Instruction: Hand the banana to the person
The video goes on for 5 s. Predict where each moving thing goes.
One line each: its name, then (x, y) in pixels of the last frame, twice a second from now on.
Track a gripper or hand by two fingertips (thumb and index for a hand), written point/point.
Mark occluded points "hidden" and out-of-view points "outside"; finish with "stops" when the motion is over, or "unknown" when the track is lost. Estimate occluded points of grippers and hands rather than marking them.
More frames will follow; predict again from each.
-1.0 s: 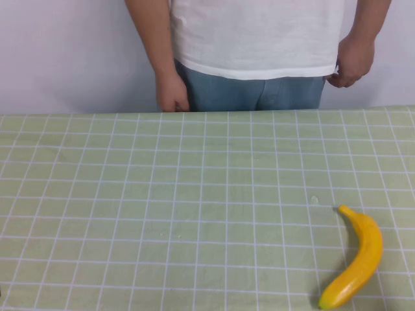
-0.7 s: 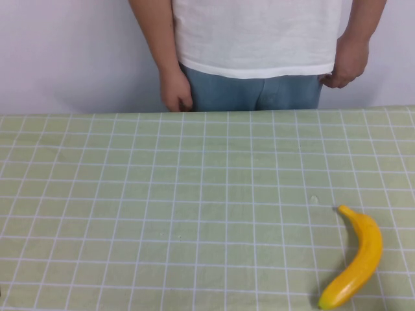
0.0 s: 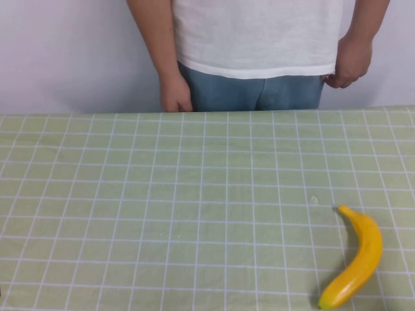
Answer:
yellow banana: (362, 260) (362, 260) (362, 260) (362, 260) (362, 260) (362, 260) (362, 260) (362, 261) (362, 262) (359, 263) (358, 232)
human hand on the left: (187, 110)/(180, 117) (187, 109)/(180, 116) (189, 109)/(182, 116) (188, 109)/(181, 116) (187, 109)/(180, 116) (187, 109)/(180, 116) (187, 109)/(180, 116) (187, 109)/(180, 116) (187, 109)/(180, 116) (187, 109)/(180, 116) (200, 115)/(223, 132)
robot's right gripper: outside outside outside outside outside outside outside (359, 263)/(395, 280) (351, 273)/(386, 291) (357, 282)/(375, 291) (355, 253)/(372, 262)

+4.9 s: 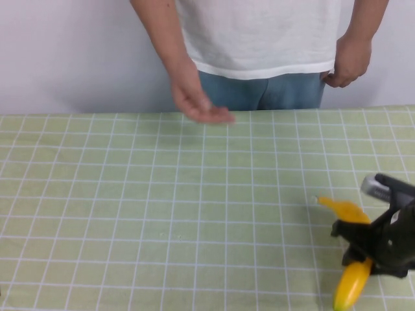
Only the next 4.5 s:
yellow banana: (357, 250) (361, 157) (291, 112) (239, 105) (219, 138) (215, 137) (215, 132) stops
human hand on the left: (209, 108)/(227, 118) (163, 143)/(207, 189) (160, 136)/(215, 181) (176, 132)/(217, 159) (201, 134)/(209, 137) (199, 135)/(204, 138) (199, 131)/(205, 131) (199, 131)/(206, 130) stops
robot's right gripper: (356, 270)/(374, 279) (360, 177)/(379, 178) (330, 79)/(345, 65) (241, 140)/(242, 121) (232, 149)/(238, 116) (265, 106)/(272, 93) (340, 165)/(340, 165) (353, 153)/(353, 153) outside outside

